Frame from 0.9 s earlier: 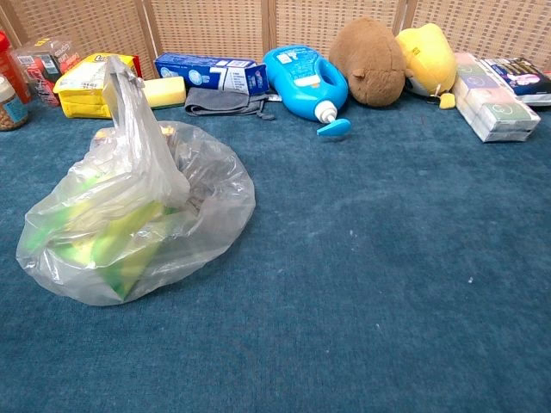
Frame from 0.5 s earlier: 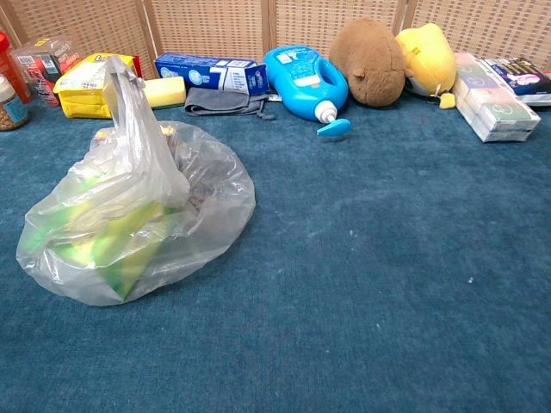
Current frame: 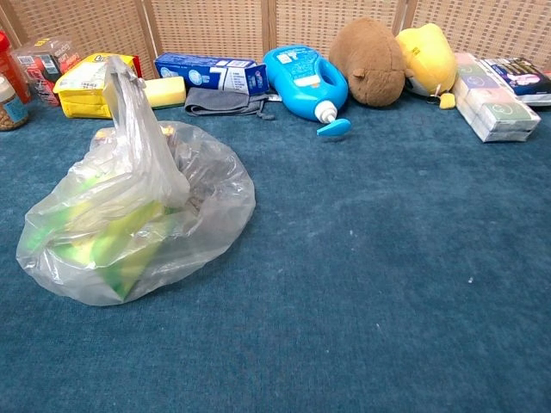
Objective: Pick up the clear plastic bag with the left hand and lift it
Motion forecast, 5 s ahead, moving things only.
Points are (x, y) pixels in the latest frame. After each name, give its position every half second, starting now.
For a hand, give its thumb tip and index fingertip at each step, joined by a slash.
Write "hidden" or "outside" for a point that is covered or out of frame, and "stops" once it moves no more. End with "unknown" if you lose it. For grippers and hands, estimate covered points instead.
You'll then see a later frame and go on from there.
clear plastic bag with groceries: (137, 205) (137, 205) (137, 205) (137, 205) (137, 205) (137, 205) (138, 204) (139, 200) (137, 176) (151, 131) (189, 95)
left robot hand: outside outside (0, 20)/(6, 91) (0, 7)/(42, 80) (0, 8)/(79, 84) (36, 9)/(132, 88) (111, 6)/(196, 82) (161, 19)/(211, 31) (172, 4)/(188, 4) outside outside

